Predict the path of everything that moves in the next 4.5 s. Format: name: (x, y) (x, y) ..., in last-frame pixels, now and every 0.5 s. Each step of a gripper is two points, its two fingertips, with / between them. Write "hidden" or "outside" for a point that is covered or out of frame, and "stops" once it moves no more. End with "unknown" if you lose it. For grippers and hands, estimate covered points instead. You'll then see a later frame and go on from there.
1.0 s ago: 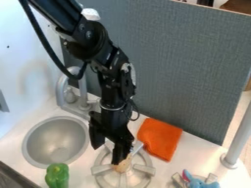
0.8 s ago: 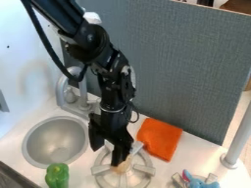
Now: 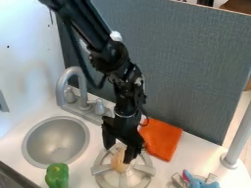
black robot gripper: (108, 148)/(127, 162) (108, 151)/(126, 165) (109, 155)/(124, 166) (109, 155)/(122, 165) (109, 155)/(121, 164) outside outside outside (116, 159)/(133, 177) (85, 148)/(103, 166)

